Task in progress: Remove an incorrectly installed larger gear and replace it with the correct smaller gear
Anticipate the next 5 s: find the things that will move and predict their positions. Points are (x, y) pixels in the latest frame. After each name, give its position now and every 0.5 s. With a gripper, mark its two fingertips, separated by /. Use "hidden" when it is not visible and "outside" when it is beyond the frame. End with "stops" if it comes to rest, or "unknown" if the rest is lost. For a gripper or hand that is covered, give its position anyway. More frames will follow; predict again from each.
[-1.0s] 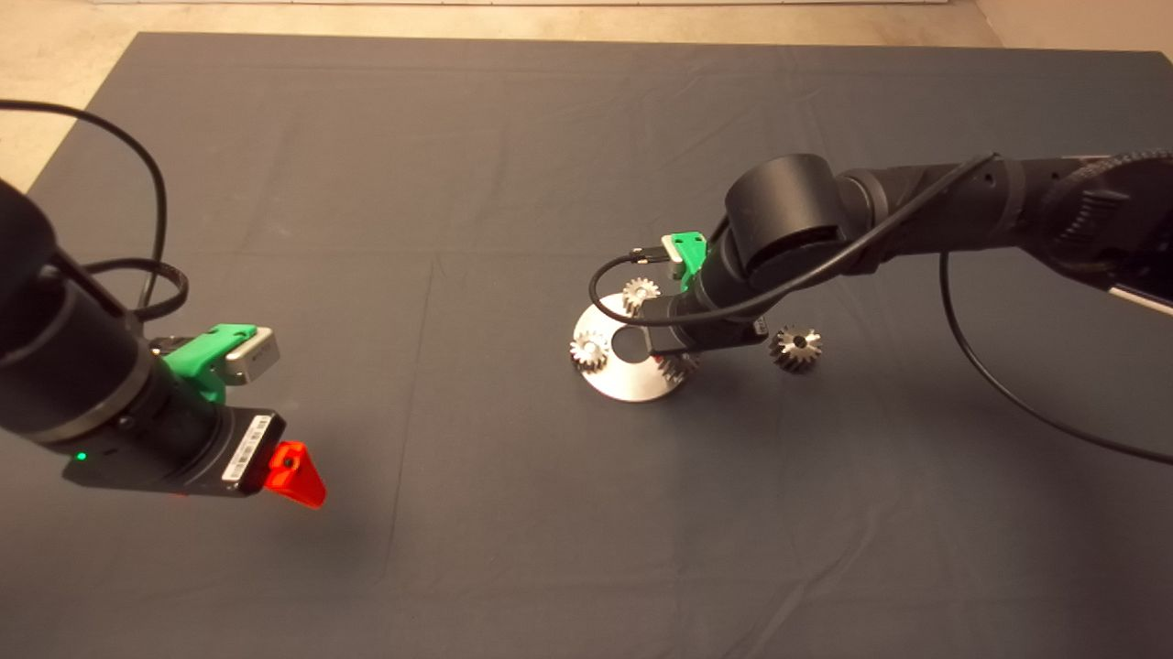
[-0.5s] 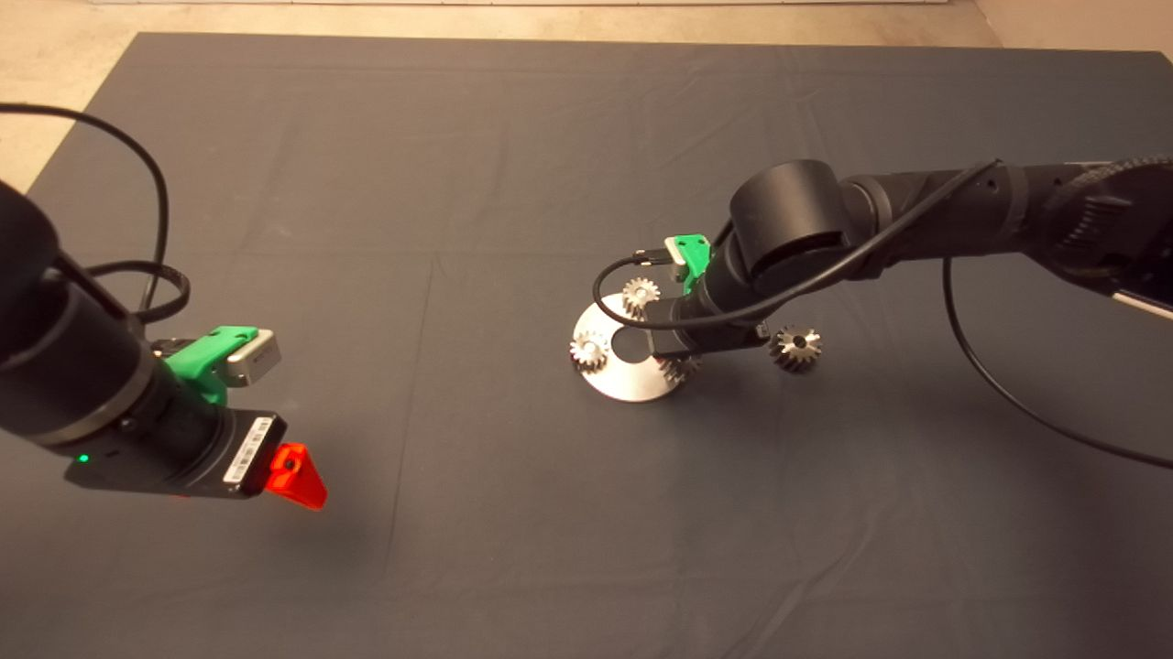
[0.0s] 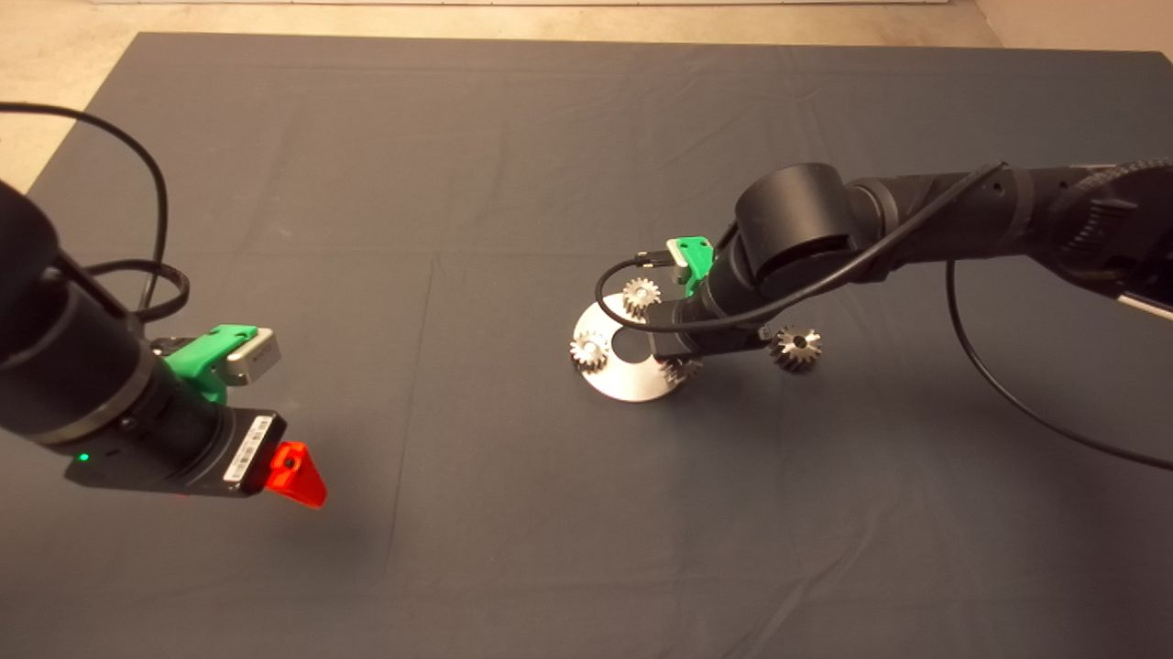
right gripper: (662, 361)/(693, 359) (661, 360)/(693, 358) (656, 357)/(689, 355) (654, 355)/(687, 353) (654, 355)/(687, 353) (655, 355)/(688, 353) (656, 355)/(689, 353) (656, 355)/(690, 353) (649, 352)/(703, 348) (643, 349)/(715, 343) (645, 342)/(727, 331)

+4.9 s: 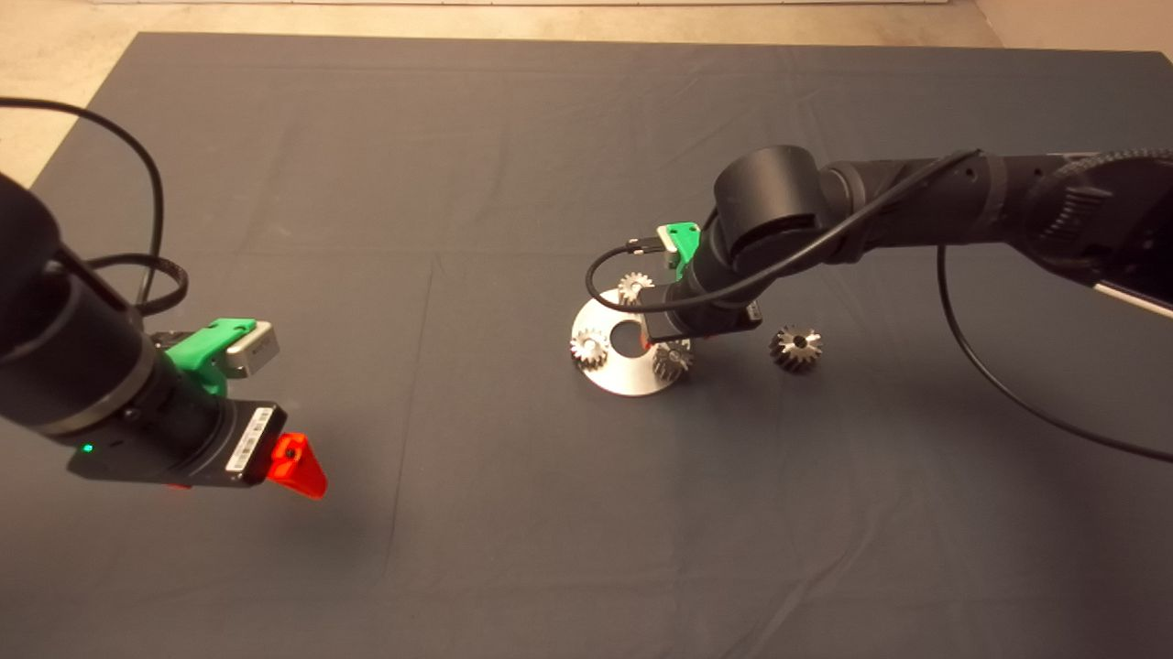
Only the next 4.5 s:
left gripper: (323, 496)/(196, 485) (323, 494)/(196, 483) (324, 492)/(196, 483) (331, 481)/(203, 474) (347, 465)/(219, 456) (350, 478)/(223, 463) (340, 512)/(212, 492) (336, 524)/(205, 503) (332, 536)/(199, 514) (330, 544)/(194, 522)
right gripper: (643, 346)/(724, 335) (657, 314)/(744, 303) (669, 300)/(766, 291) (715, 302)/(832, 292) (753, 325)/(884, 317) (791, 367)/(931, 363) (835, 407)/(982, 409) (858, 409)/(1008, 412) (881, 412)/(1033, 415) (896, 414)/(1050, 417)

